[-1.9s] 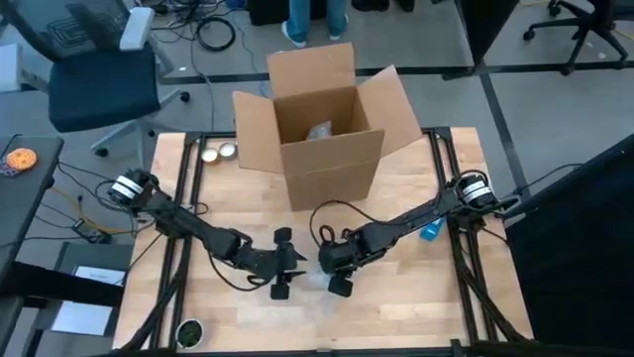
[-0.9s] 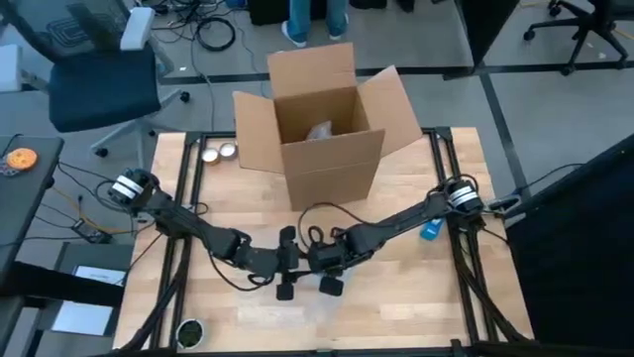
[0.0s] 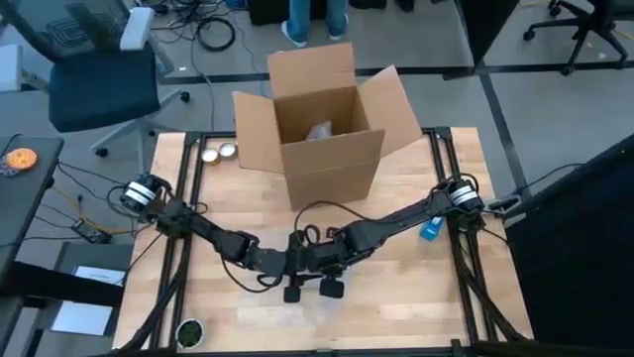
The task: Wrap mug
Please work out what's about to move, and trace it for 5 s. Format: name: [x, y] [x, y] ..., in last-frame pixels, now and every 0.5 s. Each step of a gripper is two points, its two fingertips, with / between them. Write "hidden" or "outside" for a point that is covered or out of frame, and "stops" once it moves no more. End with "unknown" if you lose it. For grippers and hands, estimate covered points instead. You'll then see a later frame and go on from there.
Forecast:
left gripper: [320, 262]/[319, 277] [321, 262]/[319, 277] [321, 261]/[319, 276] [317, 259]/[315, 274] [310, 254]/[309, 268] [309, 255]/[309, 268] [314, 245]/[314, 257] [316, 248]/[316, 262] [318, 252]/[318, 267] stops
right gripper: [310, 264]/[311, 275] [313, 265]/[314, 279] [315, 265]/[316, 280] [310, 256]/[311, 272] [308, 247]/[309, 262] [310, 245]/[311, 258] [312, 248]/[316, 261] [314, 250]/[318, 264] [312, 249]/[315, 263] stops

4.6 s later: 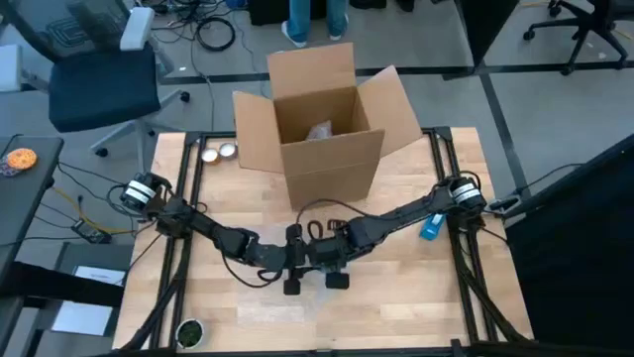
left gripper: [320, 253]/[320, 268] [319, 251]/[319, 266] [318, 251]/[318, 266] [319, 252]/[319, 267] [319, 252]/[319, 267] [313, 248]/[313, 261] [309, 262]/[308, 274] [310, 276]/[309, 289] stops
right gripper: [312, 253]/[314, 267] [312, 254]/[314, 268] [312, 255]/[314, 269] [313, 253]/[315, 267] [313, 258]/[315, 270] [316, 256]/[318, 263] [316, 257]/[318, 263] [314, 260]/[316, 265] [308, 265]/[310, 270] stops

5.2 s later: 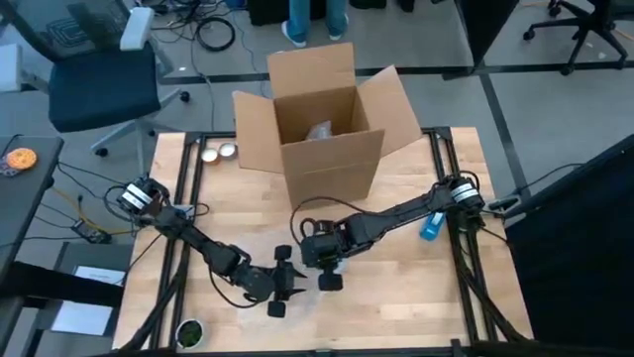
left gripper: [307, 277]/[306, 290] [308, 274]/[307, 287] [310, 268]/[310, 281] [286, 264]/[286, 279] [288, 263]/[287, 278] [302, 253]/[304, 265] [314, 261]/[314, 274] [314, 259]/[315, 272] [319, 259]/[320, 272] [316, 258]/[316, 271] [280, 295]/[273, 306]
right gripper: [310, 261]/[312, 266] [310, 262]/[312, 267] [308, 260]/[310, 265] [309, 261]/[311, 266] [316, 261]/[318, 266] [317, 256]/[319, 263] [316, 255]/[318, 263] [322, 253]/[324, 262] [321, 259]/[324, 269] [317, 258]/[319, 269] [318, 278]/[320, 292]

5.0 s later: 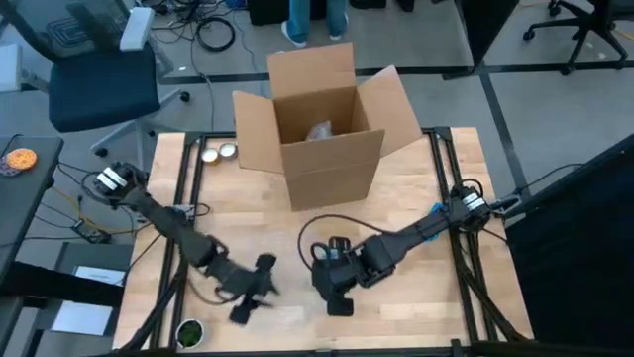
left gripper: [280, 295]/[273, 306] [250, 275]/[245, 288] [245, 253]/[245, 263] [242, 236]/[247, 244] [248, 236]/[253, 244] [255, 236]/[259, 245] [257, 243]/[260, 251] [250, 239]/[252, 244] [258, 241]/[260, 245] [267, 243]/[268, 246] [278, 247]/[279, 250]
right gripper: [318, 278]/[320, 292] [318, 306]/[321, 322] [295, 319]/[294, 335] [275, 328]/[272, 344] [271, 323]/[271, 340] [266, 317]/[269, 336] [272, 321]/[276, 341] [272, 321]/[276, 341] [275, 317]/[278, 331] [277, 313]/[279, 321] [285, 315]/[286, 320]

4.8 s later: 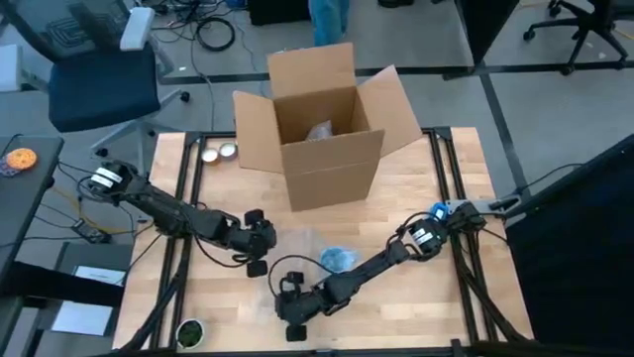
clear bubble wrap sheet: [298, 276] [306, 278] [314, 282] [318, 286] [321, 290] [322, 295] [319, 298] stops
left gripper: [272, 244]/[273, 247] [286, 252]/[286, 255] [299, 257]/[299, 260] [312, 266]/[312, 269] [325, 275]/[324, 278] [334, 283]/[333, 286] [331, 293]/[326, 303] [321, 296]/[312, 311] [302, 284]/[295, 301] [300, 304]/[292, 316] [302, 320]/[294, 327]
right gripper: [278, 310]/[279, 315] [295, 321]/[295, 326] [305, 329]/[306, 334] [323, 316]/[323, 326] [341, 302]/[340, 317] [339, 279]/[338, 296] [330, 269]/[332, 285] stops

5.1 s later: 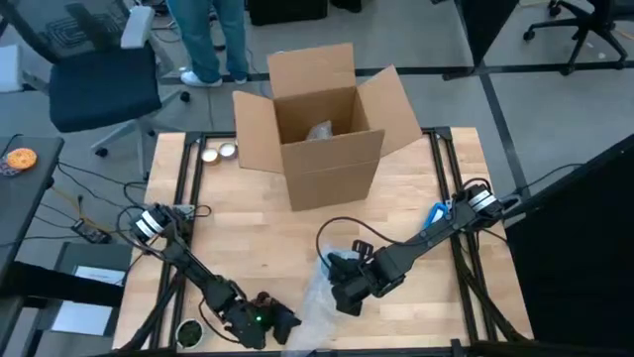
clear bubble wrap sheet: [319, 299] [320, 299] [320, 299] [320, 301] [320, 302] [322, 302] [321, 300] [327, 289] [331, 285] [334, 282] [332, 278]
left gripper: [302, 321]/[293, 327] [302, 325]/[294, 330] [303, 319]/[296, 328] [306, 328]/[302, 333] [307, 332]/[305, 335] [307, 324]/[305, 327] [304, 318]/[302, 321] [316, 299]/[312, 303] [319, 290]/[316, 296] [322, 282]/[320, 289] [328, 281]/[326, 289]
right gripper: [330, 272]/[332, 282] [330, 272]/[332, 282] [330, 272]/[332, 282] [328, 271]/[330, 281] [325, 272]/[327, 282] [322, 272]/[324, 282] [323, 273]/[325, 283] [323, 273]/[325, 283] [328, 275]/[330, 286] [334, 282]/[337, 296] [324, 289]/[327, 304]

